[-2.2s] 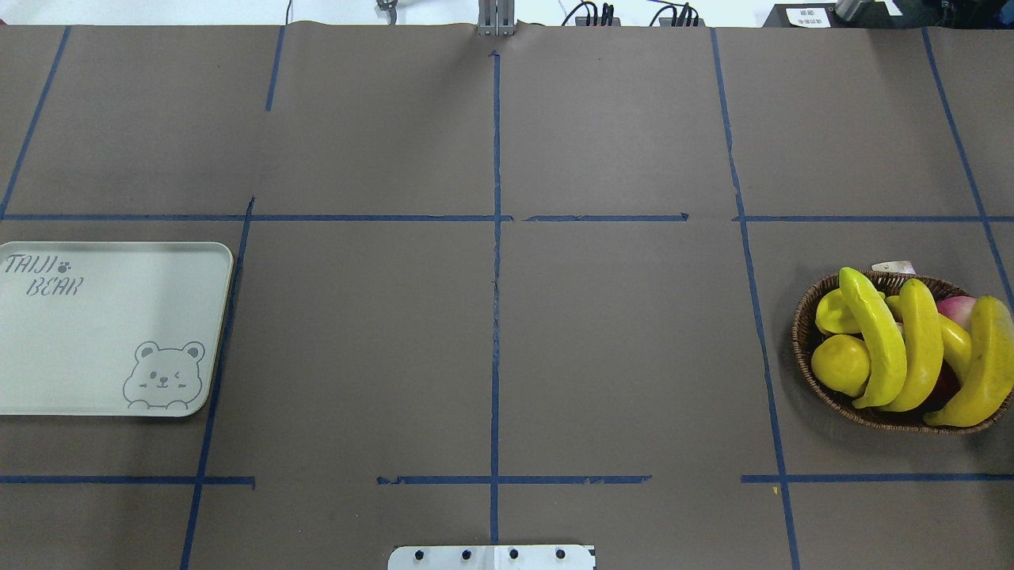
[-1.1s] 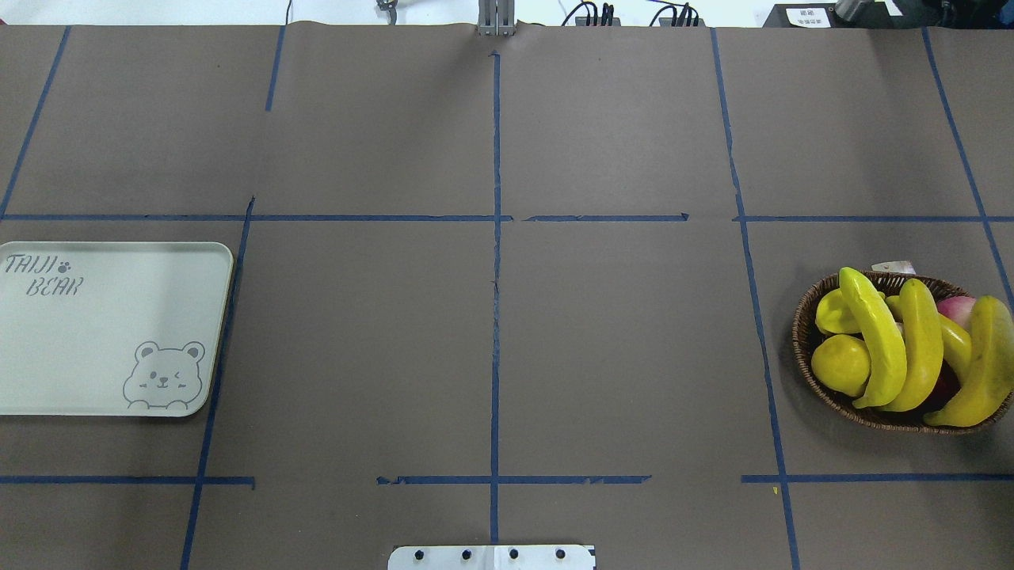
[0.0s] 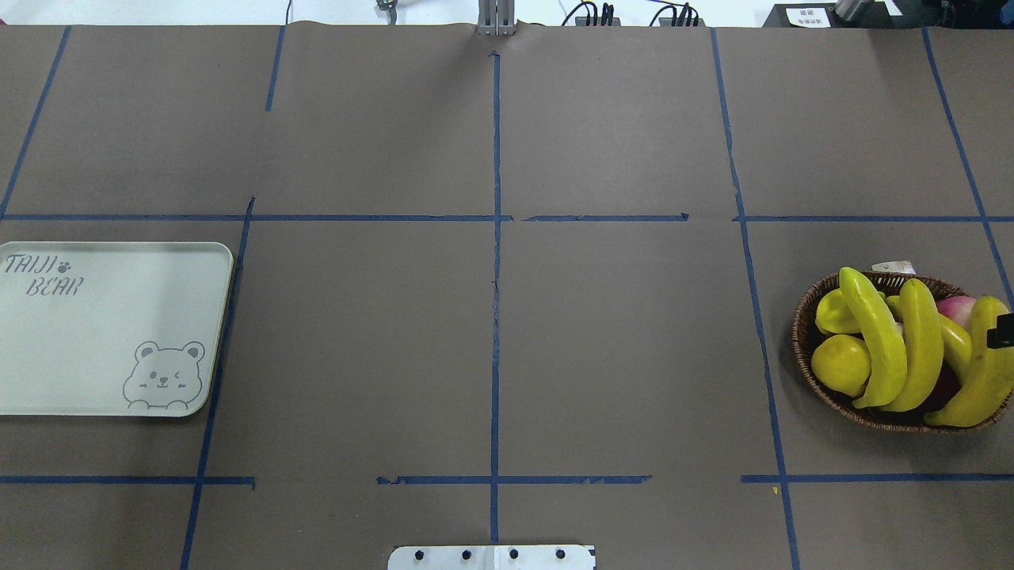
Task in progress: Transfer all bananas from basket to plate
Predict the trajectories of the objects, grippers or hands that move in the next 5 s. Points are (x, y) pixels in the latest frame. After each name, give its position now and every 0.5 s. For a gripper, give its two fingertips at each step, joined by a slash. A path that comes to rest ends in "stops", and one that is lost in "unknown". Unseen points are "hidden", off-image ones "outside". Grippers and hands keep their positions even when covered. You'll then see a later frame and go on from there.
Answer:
large dark yellow banana: (984, 367) (984, 367) (984, 367) (988, 367) (984, 356) (979, 341) (940, 314) (828, 270) (703, 263) (596, 273) (533, 282)
robot's left gripper: outside outside outside outside outside outside outside outside outside (33, 208)/(82, 220) (195, 225)/(246, 222)
robot's right gripper: (995, 336)/outside (971, 361)/outside (968, 386)/outside (962, 399)/outside (970, 399)/(1000, 402) (962, 390)/(991, 393) (908, 354)/(933, 358) (794, 306)/(816, 308) (675, 305)/(696, 307) (580, 320)/(602, 322) (506, 333)/(530, 336)

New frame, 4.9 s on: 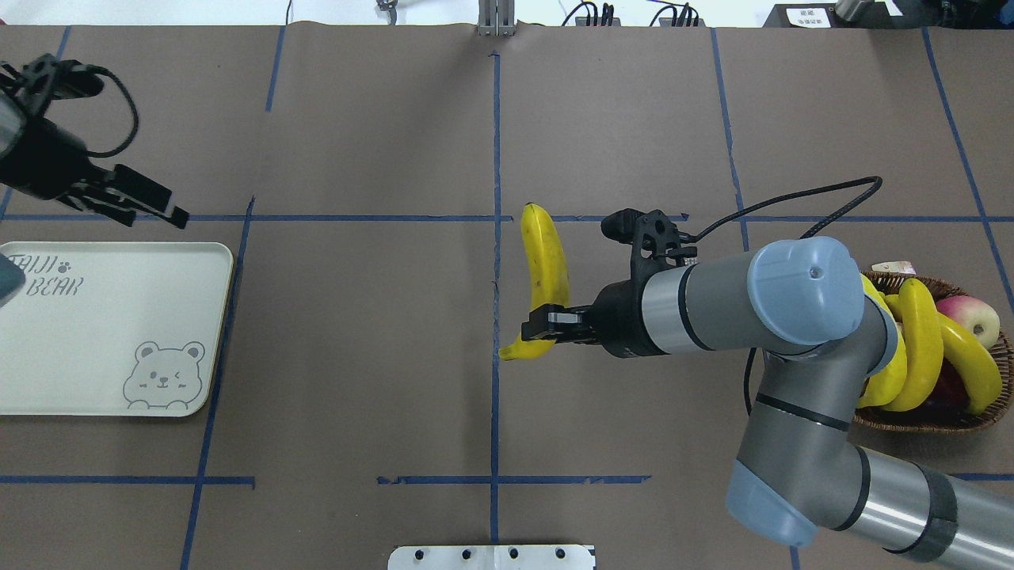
large dark yellow banana: (543, 282) (487, 282) (458, 287) (446, 294) (444, 296) (443, 298) (442, 298) (428, 292) (403, 280) (377, 269) (297, 267)
robot's left gripper: (169, 225)/(219, 224) (276, 229)/(329, 220) (353, 248)/(405, 230) (406, 270)/(461, 249) (429, 285)/(476, 269) (445, 289)/(473, 279) (450, 288)/(470, 281) (449, 285)/(468, 278) (441, 278)/(460, 271) (394, 254)/(413, 246) (321, 243)/(342, 236)
robot's right gripper: (516, 333)/(539, 335) (466, 330)/(491, 335) (430, 338)/(456, 344) (419, 344)/(445, 350) (418, 346)/(444, 351) (417, 349)/(443, 354) (416, 350)/(442, 355) (411, 343)/(451, 352) (403, 336)/(466, 350) (425, 340)/(490, 354) (485, 342)/(555, 358)

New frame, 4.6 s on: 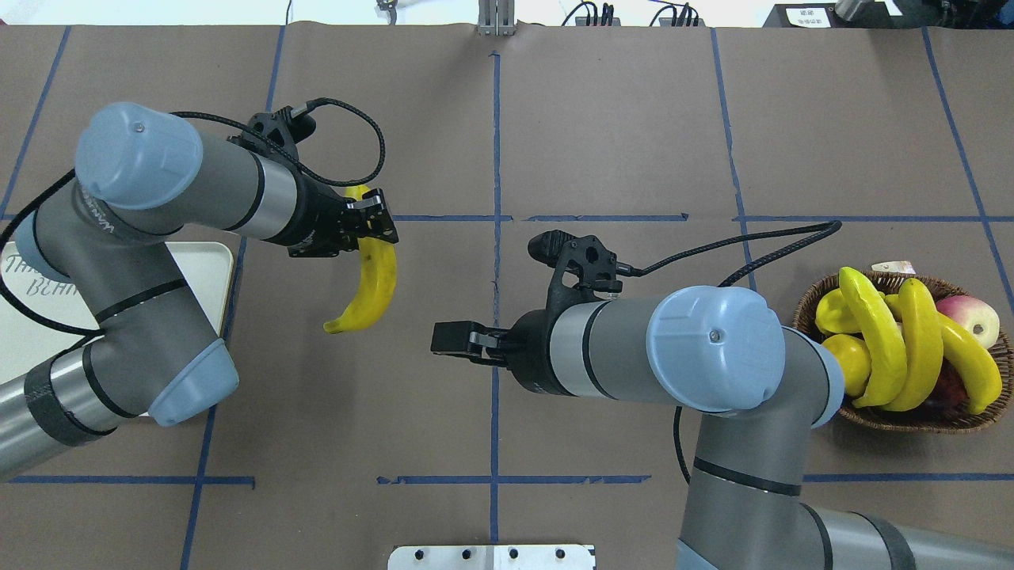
large dark yellow banana: (371, 266) (271, 268) (171, 269) (71, 271) (47, 286) (32, 303) (20, 318) stops
robot's left gripper: (375, 247)/(394, 238) (295, 251)/(317, 245) (162, 251)/(186, 242) (34, 246)/(59, 236) (11, 282)/(33, 272) (5, 300)/(26, 291) (10, 300)/(31, 290) outside/(37, 267) (14, 275)/(66, 254) (68, 285)/(118, 271) (72, 285)/(123, 271)
robot's right gripper: (439, 344)/(505, 359) (502, 336)/(573, 352) (564, 321)/(635, 327) (630, 305)/(699, 304) (668, 306)/(737, 302) (672, 308)/(741, 303) (671, 308)/(740, 303) (674, 305)/(743, 300) (729, 319)/(797, 307) (814, 340)/(877, 322) (855, 355)/(916, 337)

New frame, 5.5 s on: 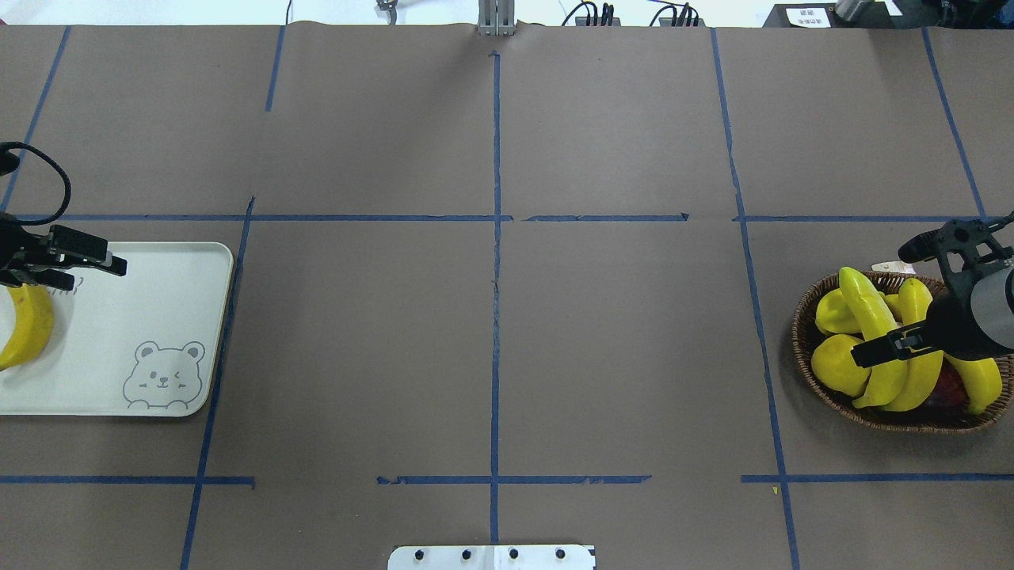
slim bright yellow banana: (876, 337) (880, 337) (878, 339) (876, 340) (873, 342) (871, 342) (853, 340) (801, 317) (726, 309) (649, 308) (568, 324)
medium yellow banana: (919, 347) (929, 359) (934, 360) stops
robot's left gripper: (73, 285)/(123, 272) (73, 286)/(123, 272) (73, 286)/(123, 273) (73, 286)/(123, 273) (73, 287)/(123, 273) (73, 287)/(123, 274) (75, 285)/(125, 272) (97, 266)/(145, 254) (133, 240)/(178, 227) (227, 225)/(273, 198) (335, 230)/(382, 195)
robot's right gripper: (860, 359)/(920, 341) (853, 355)/(909, 340) (851, 354)/(897, 341) (855, 355)/(895, 345) (859, 360)/(895, 350) (863, 362)/(888, 355) (848, 361)/(872, 354) (786, 335)/(810, 332) (695, 321)/(716, 324) (583, 337)/(604, 342) (490, 361)/(512, 364)

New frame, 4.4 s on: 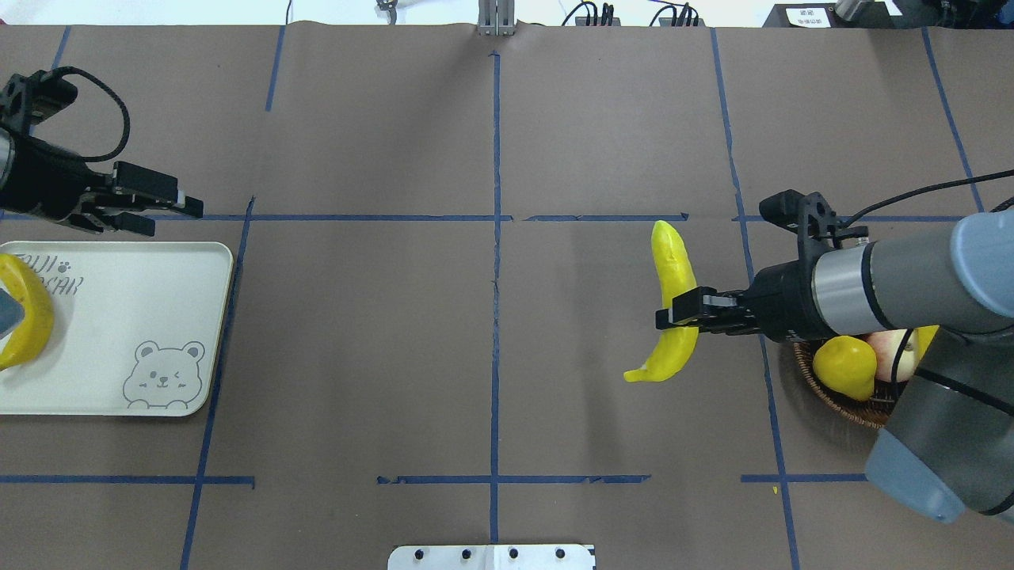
slim bright yellow banana: (673, 304) (592, 319) (510, 334) (462, 342) (452, 342) (452, 342) (452, 343) (451, 344) (448, 342) (423, 326) (364, 316)
robot's left gripper: (195, 225)/(240, 202) (305, 226)/(351, 192) (378, 251)/(426, 217) (415, 283)/(465, 252) (430, 302)/(480, 274) (445, 302)/(481, 282) (456, 301)/(478, 289) (457, 301)/(477, 290) (451, 299)/(471, 288) (426, 282)/(446, 270) (385, 272)/(406, 261)
robot's right gripper: (617, 328)/(637, 333) (512, 357)/(534, 361) (466, 364)/(489, 368) (441, 360)/(466, 364) (434, 358)/(460, 362) (436, 359)/(462, 363) (436, 359)/(462, 363) (435, 359)/(461, 363) (423, 354)/(482, 364) (434, 354)/(497, 365) (475, 356)/(544, 369)

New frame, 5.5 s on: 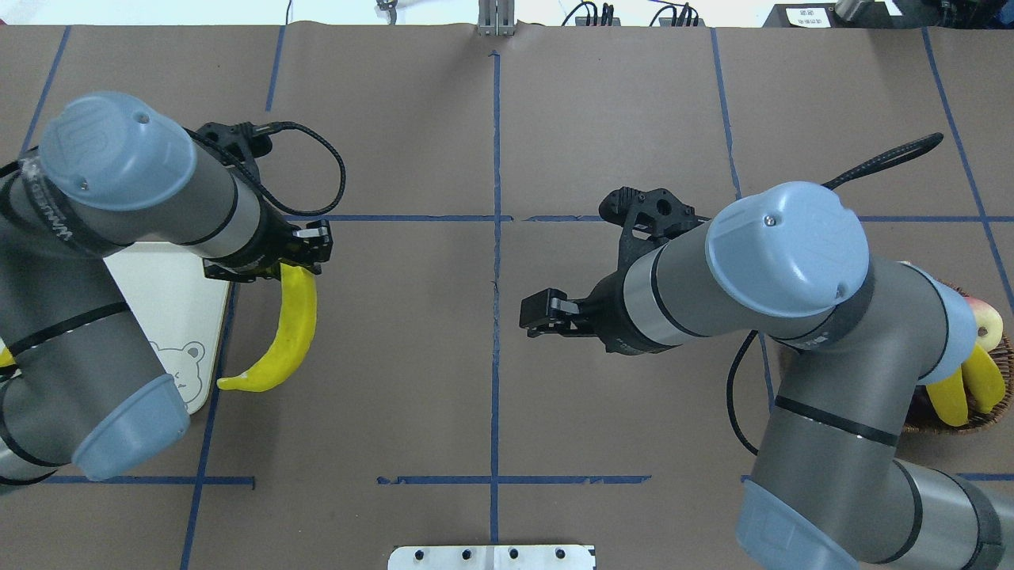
slim bright yellow banana: (288, 323) (195, 301) (119, 278) (77, 287) (67, 296) (67, 301) stops
robot's left gripper: (296, 275)/(322, 268) (182, 250)/(208, 236) (83, 231)/(106, 213) (50, 250)/(69, 233) (39, 261)/(56, 244) (37, 267)/(54, 251) (16, 272)/(56, 232) (30, 252)/(74, 205) (102, 253)/(148, 210) (163, 249)/(209, 208) (180, 257)/(227, 217)
robot's right gripper: (529, 332)/(600, 345) (599, 316)/(671, 318) (659, 304)/(730, 297) (672, 304)/(743, 296) (673, 304)/(744, 295) (675, 306)/(747, 297) (683, 308)/(755, 299) (720, 312)/(790, 298) (789, 324)/(860, 305) (875, 342)/(950, 320) (915, 350)/(992, 325)

